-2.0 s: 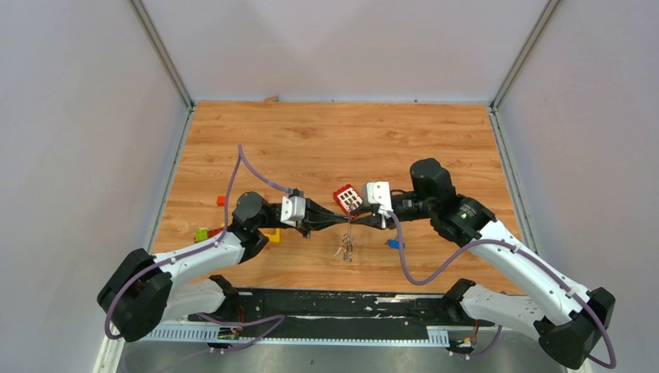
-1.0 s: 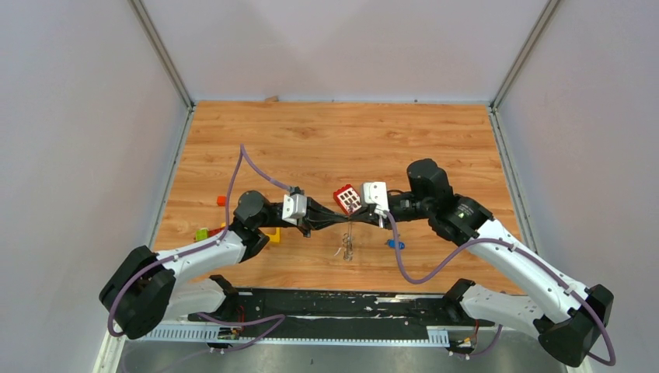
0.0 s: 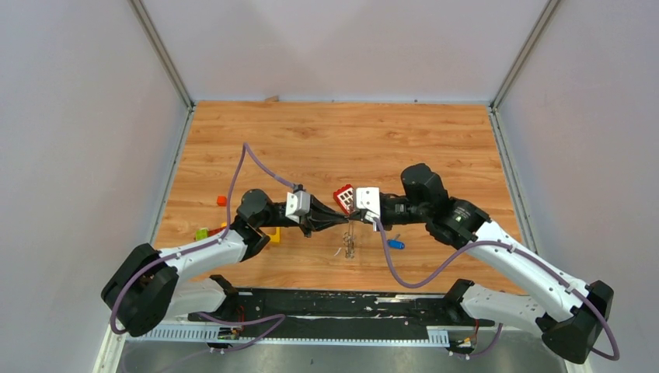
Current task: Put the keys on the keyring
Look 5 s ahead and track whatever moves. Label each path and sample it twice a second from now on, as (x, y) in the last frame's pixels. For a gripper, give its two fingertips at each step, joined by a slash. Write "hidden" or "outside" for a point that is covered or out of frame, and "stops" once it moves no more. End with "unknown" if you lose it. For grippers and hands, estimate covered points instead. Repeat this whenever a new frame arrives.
large metal keyring with keys: (350, 239) (366, 219) (402, 206) (430, 192) (433, 194) (431, 197) (427, 199) (423, 202) (405, 213) (366, 236) (349, 244)
blue-headed key: (395, 244) (395, 244) (395, 244) (395, 244) (395, 244) (395, 244) (395, 244) (386, 241) (362, 228) (345, 219) (336, 232)
robot's left gripper: (348, 219)/(348, 219) (348, 194)/(348, 219) (358, 194)/(357, 216) (375, 234)/(374, 248) (382, 238)/(383, 250) (386, 239)/(387, 247) (387, 243)/(387, 244) (384, 244)/(384, 244) (365, 220)/(365, 220) (343, 212)/(343, 212) (340, 227)/(340, 227)
robot's right gripper: (349, 218)/(349, 217) (372, 205)/(373, 204) (411, 188)/(412, 187) (443, 177)/(443, 177) (443, 178)/(444, 178) (444, 181)/(444, 180) (443, 184)/(444, 183) (440, 185)/(441, 185) (414, 196)/(414, 195) (363, 229)/(363, 228) (348, 233)/(347, 233)

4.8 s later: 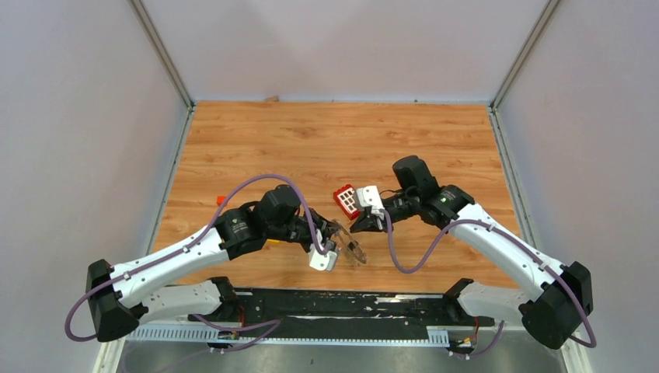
large metal keyring with keys: (350, 243) (346, 246) (345, 247) (345, 247) (345, 246) (346, 246) (348, 245) (351, 243) (354, 235) (354, 221) (352, 216)
blue-headed key: (336, 232) (337, 232) (337, 232) (337, 233) (338, 234) (338, 234) (339, 234) (340, 234) (343, 225) (346, 214) (343, 210)
robot's left gripper: (338, 228)/(338, 228) (341, 226)/(341, 226) (341, 230)/(341, 230) (339, 232)/(339, 232) (339, 233)/(339, 233) (339, 233)/(339, 233) (340, 234)/(340, 234) (343, 235)/(343, 235) (345, 227)/(345, 227) (346, 212)/(346, 212) (345, 207)/(344, 217)
robot's right gripper: (350, 231)/(350, 230) (347, 235)/(346, 234) (346, 233)/(346, 232) (346, 232)/(345, 231) (345, 232)/(345, 231) (346, 231)/(346, 231) (347, 230)/(347, 229) (349, 225)/(349, 224) (350, 217)/(350, 217) (348, 203)/(348, 202) (348, 197)/(348, 196)

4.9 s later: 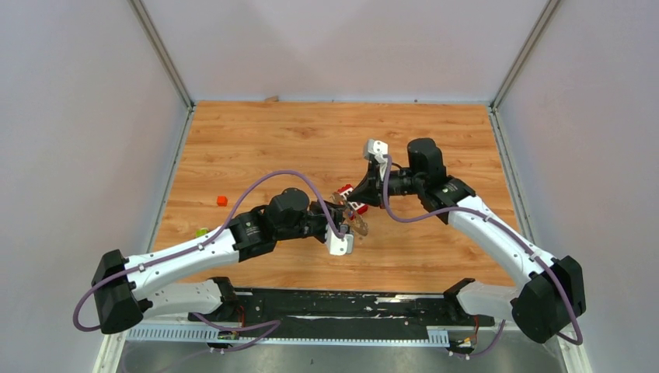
robot's left gripper: (346, 208)/(345, 217) (335, 188)/(338, 205) (346, 186)/(349, 198) (350, 195)/(351, 199) (351, 196)/(351, 196) (351, 201)/(351, 201) (347, 202)/(347, 202) (346, 207)/(346, 207) (347, 210)/(347, 210) (347, 210)/(347, 210) (340, 193)/(342, 210)
robot's right gripper: (347, 198)/(347, 197) (353, 192)/(353, 191) (353, 192)/(353, 192) (353, 192)/(353, 192) (353, 192)/(354, 192) (354, 199)/(355, 193) (355, 212)/(354, 199) (351, 212)/(350, 201) (349, 209)/(349, 203) (348, 207)/(348, 206) (351, 194)/(351, 194)

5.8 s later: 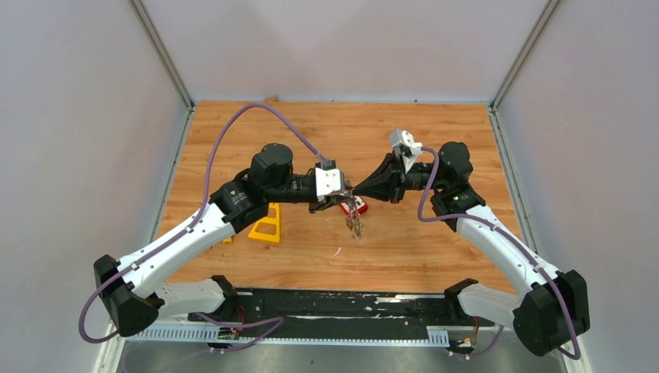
robot's left gripper: (352, 189)/(352, 198) (353, 192)/(353, 194) (353, 193)/(353, 193) (345, 196)/(345, 196) (344, 200)/(344, 200) (347, 202)/(347, 202) (346, 203)/(346, 203) (341, 200)/(342, 212) (346, 196)/(347, 204) (347, 195)/(347, 202) (345, 200)/(345, 202)
robot's right gripper: (352, 190)/(352, 189) (353, 189)/(353, 188) (354, 191)/(353, 189) (356, 197)/(357, 183) (352, 200)/(351, 189) (348, 203)/(347, 197) (347, 201)/(347, 200) stops

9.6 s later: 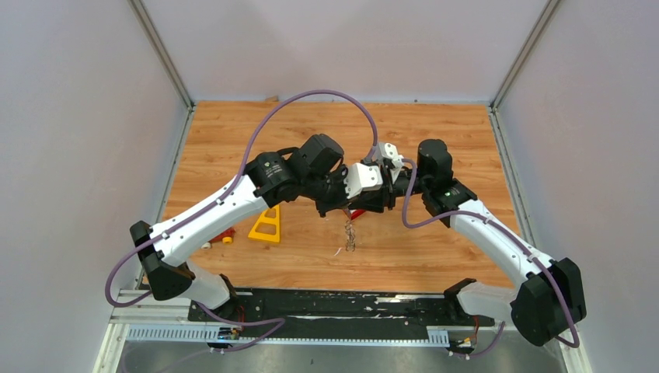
robot's left gripper: (347, 207)/(347, 207) (346, 207)/(346, 207) (332, 190)/(336, 211) (349, 193)/(350, 211) (354, 200)/(354, 209) (355, 205)/(355, 205) (351, 200)/(351, 200) (345, 206)/(345, 206) (348, 206)/(348, 206) (348, 207)/(348, 207) (335, 198)/(338, 215)

